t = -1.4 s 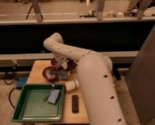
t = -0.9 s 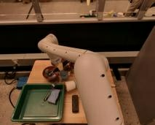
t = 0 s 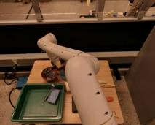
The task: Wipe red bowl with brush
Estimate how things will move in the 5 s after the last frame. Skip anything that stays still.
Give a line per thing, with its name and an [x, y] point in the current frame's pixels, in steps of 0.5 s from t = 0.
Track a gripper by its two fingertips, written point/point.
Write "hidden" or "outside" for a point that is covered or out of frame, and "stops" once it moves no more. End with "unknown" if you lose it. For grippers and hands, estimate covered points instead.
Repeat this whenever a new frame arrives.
red bowl: [50, 75] [50, 74] [51, 74] [52, 73] [51, 74] [51, 75] [52, 74] [53, 73] [53, 73] [53, 74] [52, 75]
dish brush: [50, 73] [51, 73] [52, 73] [53, 72] [51, 73] [50, 73] [52, 73] [54, 73] [54, 73] [52, 72] [51, 73]
robot's right gripper: [58, 67]/[57, 67] [63, 66]/[62, 65] [65, 68]/[65, 67] [62, 70]/[62, 70] [58, 70]/[57, 69] [58, 68]/[57, 67] [62, 66]/[62, 66] [67, 68]/[67, 67] [67, 70]/[66, 69] [60, 70]/[60, 70] [58, 69]/[58, 68]

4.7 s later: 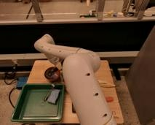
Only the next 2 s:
dish brush: [51, 72] [51, 73] [52, 75] [54, 74] [55, 75]
robot's right gripper: [59, 69]/[58, 69] [59, 68]/[58, 67] [63, 67]/[62, 67] [65, 69]/[65, 68] [64, 71]/[64, 70]

